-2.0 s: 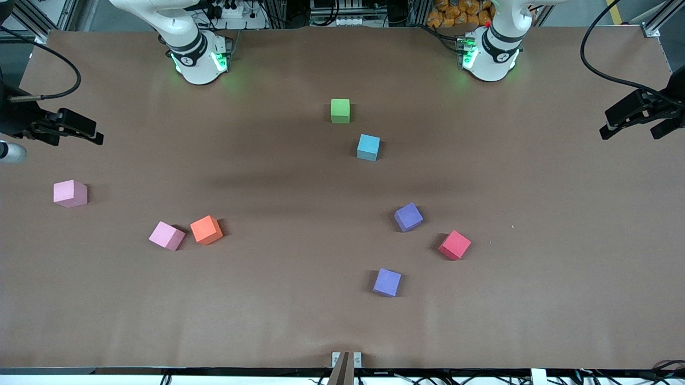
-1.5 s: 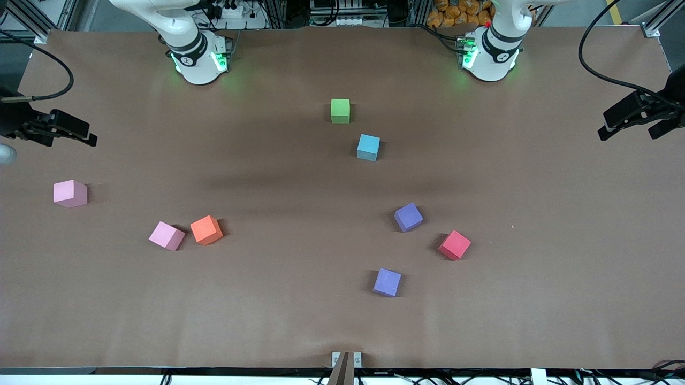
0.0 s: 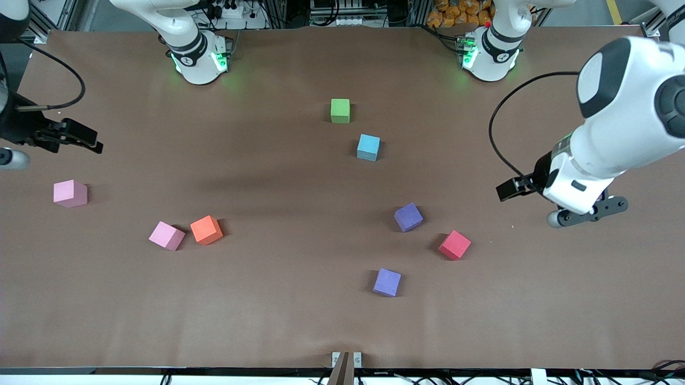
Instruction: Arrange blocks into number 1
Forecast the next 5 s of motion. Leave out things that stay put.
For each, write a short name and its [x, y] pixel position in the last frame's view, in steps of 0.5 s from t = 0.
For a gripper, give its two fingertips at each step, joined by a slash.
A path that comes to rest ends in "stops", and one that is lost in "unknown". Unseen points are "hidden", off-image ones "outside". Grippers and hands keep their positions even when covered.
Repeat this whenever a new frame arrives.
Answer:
orange cube: [207, 230] [207, 230] [207, 230] [207, 230] [207, 230] [207, 230] [207, 230] [207, 230] [211, 227] [219, 222] [243, 207]
robot's left gripper: [502, 198]/[539, 188] [466, 219]/[501, 210] [445, 242]/[477, 232] [441, 248]/[475, 247] [445, 243]/[478, 251] [441, 234]/[469, 249] [448, 234]/[476, 251] [444, 232]/[470, 248] [444, 233]/[470, 249] [443, 235]/[468, 251] [446, 238]/[464, 249]
robot's right gripper: [60, 149]/[100, 150] [93, 168]/[128, 169] [127, 186]/[159, 187] [169, 196]/[201, 192] [180, 216]/[210, 210] [186, 230]/[216, 222] [181, 238]/[210, 227] [184, 238]/[213, 227] [188, 240]/[216, 229] [199, 236]/[218, 229] [234, 209]/[254, 207]

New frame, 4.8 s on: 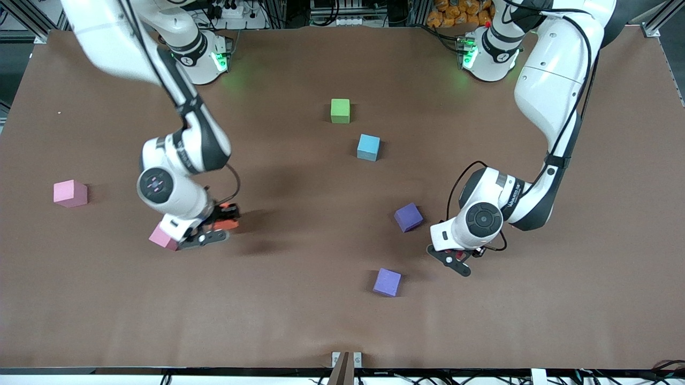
orange cube: [224, 218] [284, 181] [319, 151] [332, 137] [335, 135] [338, 133] [338, 130] hidden hidden hidden [337, 129]
red cube: [455, 245] hidden hidden [452, 234] [425, 221] [397, 208] [373, 194] [353, 180] [347, 176] [352, 183] [361, 191]
robot's left gripper: [445, 237]/[465, 250] [447, 242]/[464, 252] [453, 245]/[475, 248] [445, 232]/[466, 227] [418, 224]/[438, 217] [386, 209]/[405, 200] [358, 189]/[376, 180] [341, 178]/[361, 171] [331, 171]/[351, 164] [334, 176]/[353, 169] [352, 193]/[371, 186]
robot's right gripper: [215, 222]/[235, 218] [277, 180]/[297, 181] [310, 148]/[329, 150] [321, 138]/[339, 140] [323, 138]/[340, 140] [328, 132]/[345, 135] [329, 130]/[346, 133] [324, 130]/[349, 133] [323, 132]/[349, 136] [307, 127]/[336, 130] [268, 136]/[299, 136]

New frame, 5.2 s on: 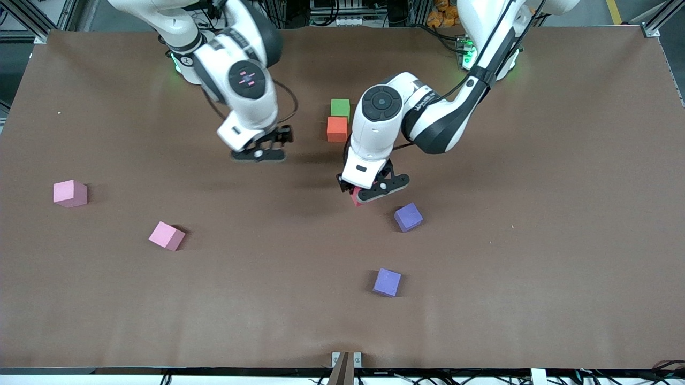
red cube: [363, 192] [343, 175] [333, 161] [328, 152] [327, 145] [331, 144] [336, 142] stops
robot's left gripper: [350, 191]/[369, 184] [329, 171]/[348, 165] [320, 157]/[338, 153] [314, 146]/[332, 144] [317, 142]/[335, 140] [321, 139]/[339, 138] [327, 138]/[344, 138] [328, 144]/[346, 143] [329, 141]/[347, 140] [328, 138]/[351, 137] [325, 141]/[353, 139]
robot's right gripper: [246, 144]/[278, 144] [177, 169]/[211, 170] [132, 176]/[168, 178] [133, 175]/[169, 177] [133, 173]/[169, 175] [133, 173]/[170, 175] [135, 173]/[171, 175] [135, 173]/[171, 175] [136, 177]/[171, 179] stops

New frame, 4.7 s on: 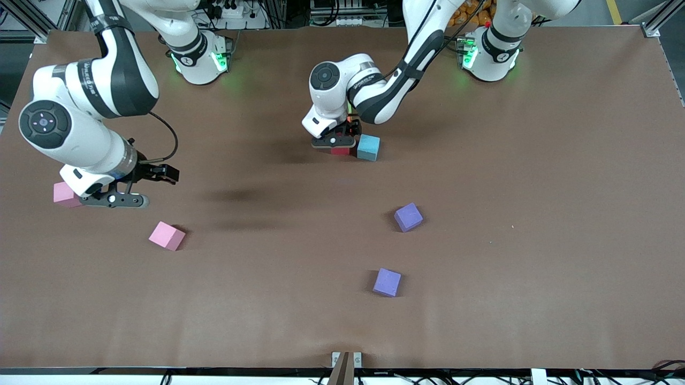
robot's left gripper: [324, 138]/[351, 137] [334, 150]/[364, 146] [397, 197]/[429, 188] [416, 212]/[450, 207] [407, 216]/[440, 219] [400, 221]/[433, 224] [409, 233]/[440, 226] [416, 237]/[445, 227] [408, 235]/[434, 221] [401, 231]/[426, 217] [399, 229]/[424, 215]
robot's right gripper: [137, 179]/[172, 181] [156, 181]/[194, 179] [179, 182]/[215, 178] [238, 184]/[272, 181] [295, 171]/[326, 171] [329, 142]/[358, 147] [352, 138]/[380, 143] [354, 142]/[381, 147] [354, 143]/[380, 147] [356, 145]/[382, 149] [361, 153]/[378, 156]

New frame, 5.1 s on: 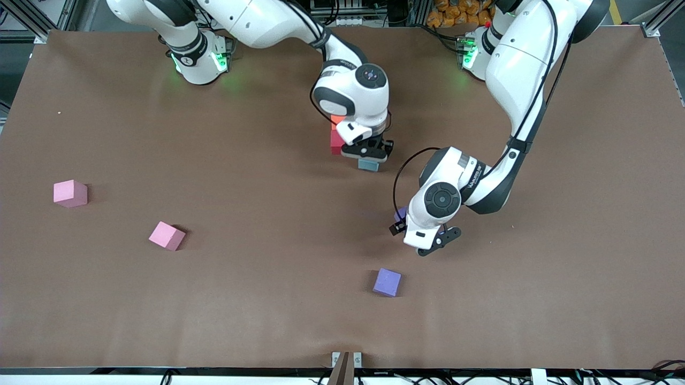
light blue cube: [369, 159] [353, 180] [351, 171] hidden hidden hidden hidden hidden [340, 159] [340, 159] hidden
robot's left gripper: [399, 229]/[423, 215] [398, 228]/[422, 213] [398, 226]/[422, 212] [396, 223]/[418, 210] [398, 222]/[413, 213] [396, 223]/[412, 216] [396, 224]/[412, 217] [396, 225]/[412, 217] [394, 224]/[411, 216] [373, 207]/[390, 202] [359, 196]/[376, 191]
robot's right gripper: [360, 158]/[377, 161] [344, 181]/[360, 183] [341, 171]/[356, 172] [333, 166]/[349, 167] [332, 162]/[347, 163] [333, 161]/[349, 161] [333, 161]/[349, 161] [331, 162]/[348, 162] [321, 161]/[349, 163] [287, 166]/[318, 168] [229, 184]/[263, 187]

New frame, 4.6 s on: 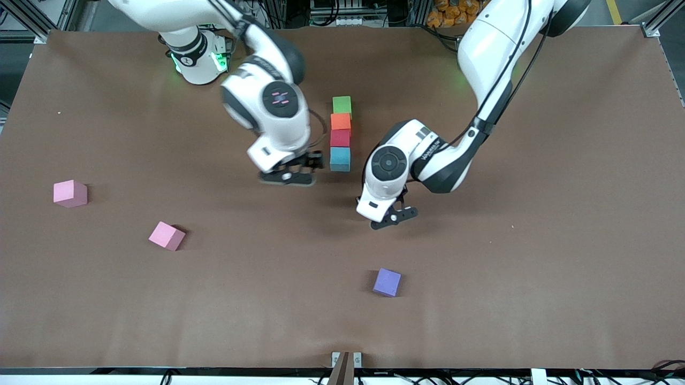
robot's left gripper: [371, 206]/[388, 200] [357, 194]/[374, 189] [338, 177]/[356, 175] [334, 177]/[351, 176] [332, 175]/[349, 174] [332, 175]/[348, 174] [330, 173]/[348, 172] [324, 173]/[351, 171] [322, 179]/[351, 177] [372, 199]/[406, 192] [459, 227]/[496, 216]
robot's right gripper: [279, 167]/[311, 170] [224, 187]/[258, 189] [143, 189]/[181, 187] [44, 171]/[86, 169] [36, 151]/[79, 148] [13, 146]/[57, 145] [30, 135]/[75, 137] [31, 133]/[75, 135] [32, 134]/[76, 136] [36, 133]/[80, 134] [38, 134]/[82, 136]

